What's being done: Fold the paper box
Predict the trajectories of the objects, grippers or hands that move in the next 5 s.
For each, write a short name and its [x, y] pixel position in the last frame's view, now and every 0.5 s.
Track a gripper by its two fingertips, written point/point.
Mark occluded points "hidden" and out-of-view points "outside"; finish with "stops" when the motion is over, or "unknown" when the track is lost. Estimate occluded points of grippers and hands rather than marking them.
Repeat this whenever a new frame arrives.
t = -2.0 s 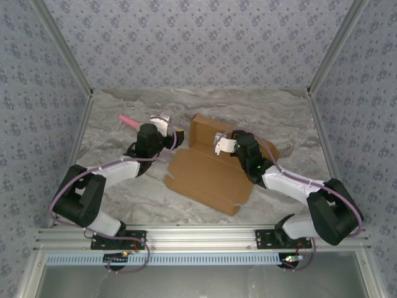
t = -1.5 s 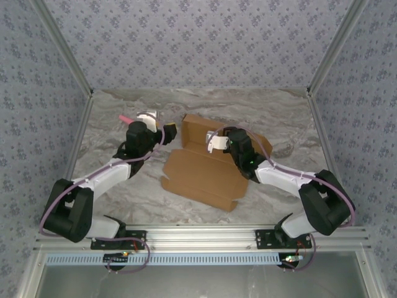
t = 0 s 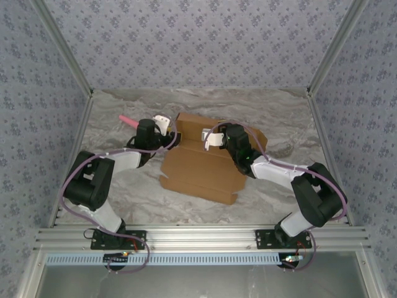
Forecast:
robot's left gripper: [171, 130]/[180, 133] [177, 123]/[182, 125] [180, 123]/[181, 123] [177, 122]/[178, 123] [175, 122]/[175, 123] stops
robot's right gripper: [220, 123]/[220, 123] [220, 123]/[220, 123] [220, 123]/[221, 122] [218, 131]/[221, 119] [212, 135]/[228, 116] [231, 131]/[255, 124] [230, 131]/[250, 130] [227, 129]/[243, 130] [225, 127]/[236, 130] [227, 124]/[238, 129] [229, 143]/[246, 146]

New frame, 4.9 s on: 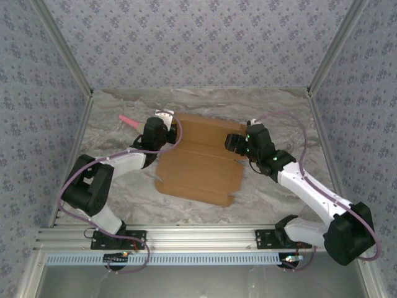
robot's right gripper: [229, 139]/[245, 142] [231, 161]/[249, 163] [231, 154]/[247, 157] [227, 149]/[240, 151] [221, 154]/[231, 154] [221, 153]/[233, 153] [229, 152]/[243, 151] [238, 138]/[253, 137] [230, 133]/[244, 133] [223, 133]/[236, 133] [236, 139]/[252, 138]

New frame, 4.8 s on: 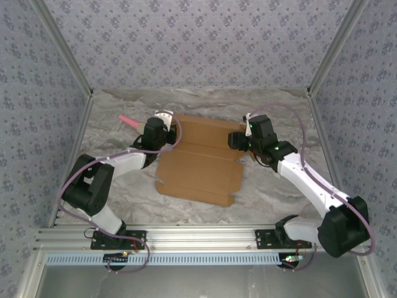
robot's right gripper: [231, 137]/[247, 137] [247, 138]/[264, 137] [273, 137]/[290, 141] [256, 144]/[271, 146] [249, 145]/[261, 146] [246, 143]/[255, 142] [240, 144]/[249, 142] [236, 143]/[244, 140] [233, 140]/[243, 136] [231, 137]/[239, 134] [234, 131]/[239, 131]

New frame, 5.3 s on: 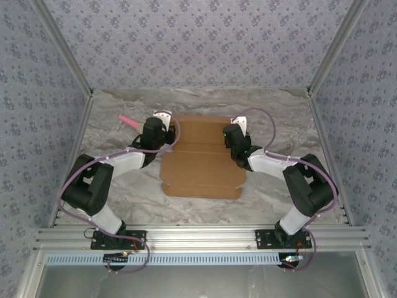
brown cardboard box: [203, 156] [205, 157] [203, 159] [201, 161] [201, 160] [201, 161] [201, 161] [201, 161] [201, 161] [200, 162] [196, 165]
robot's right gripper: [235, 132]/[240, 132] [239, 132]/[243, 132] [234, 134]/[243, 134] [226, 136]/[243, 135] [225, 138]/[245, 135] [232, 130]/[249, 127] [238, 126]/[250, 127] [237, 130]/[247, 130] [236, 131]/[248, 131] [237, 125]/[253, 124] [238, 126]/[255, 125]

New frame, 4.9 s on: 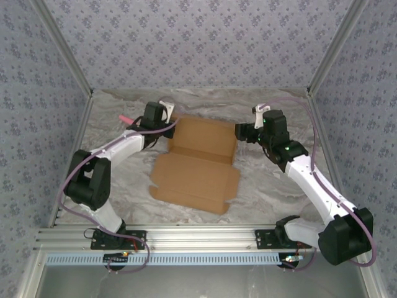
brown cardboard box: [197, 165] [192, 167] [188, 170] [188, 168] [192, 161] [193, 158] [198, 152] [209, 141] [216, 132] [206, 125] [204, 124]
robot's left gripper: [171, 124]/[172, 125] [172, 128]/[173, 128] [173, 132]/[174, 132] [174, 132]/[180, 135] [176, 125]/[184, 128] [177, 113]/[186, 116] [167, 92]/[178, 96] [148, 101]/[160, 103] [148, 116]/[160, 117] [138, 125]/[151, 123] [138, 135]/[150, 133]
robot's right gripper: [238, 126]/[255, 124] [238, 128]/[255, 127] [234, 134]/[251, 133] [225, 139]/[241, 136] [216, 139]/[230, 134] [214, 141]/[226, 136] [228, 134]/[236, 133] [250, 140]/[259, 142] [240, 150]/[252, 153] [219, 158]/[233, 160] [212, 159]/[230, 160]

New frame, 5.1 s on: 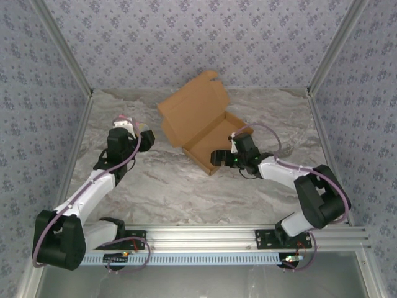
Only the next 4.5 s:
robot's left gripper: [138, 135]/[150, 132] [138, 134]/[150, 132] [139, 138]/[151, 135] [137, 139]/[149, 136] [138, 138]/[151, 135] [139, 138]/[152, 135] [139, 138]/[152, 135] [139, 138]/[152, 135] [134, 136]/[148, 132] [121, 121]/[134, 115]
robot's right gripper: [213, 158]/[231, 159] [214, 162]/[231, 163] [196, 171]/[212, 170] [185, 167]/[201, 165] [216, 148]/[235, 146] [237, 133]/[248, 133] [238, 129]/[242, 128] [240, 133]/[243, 133] [238, 129]/[250, 128] [226, 132]/[241, 129]

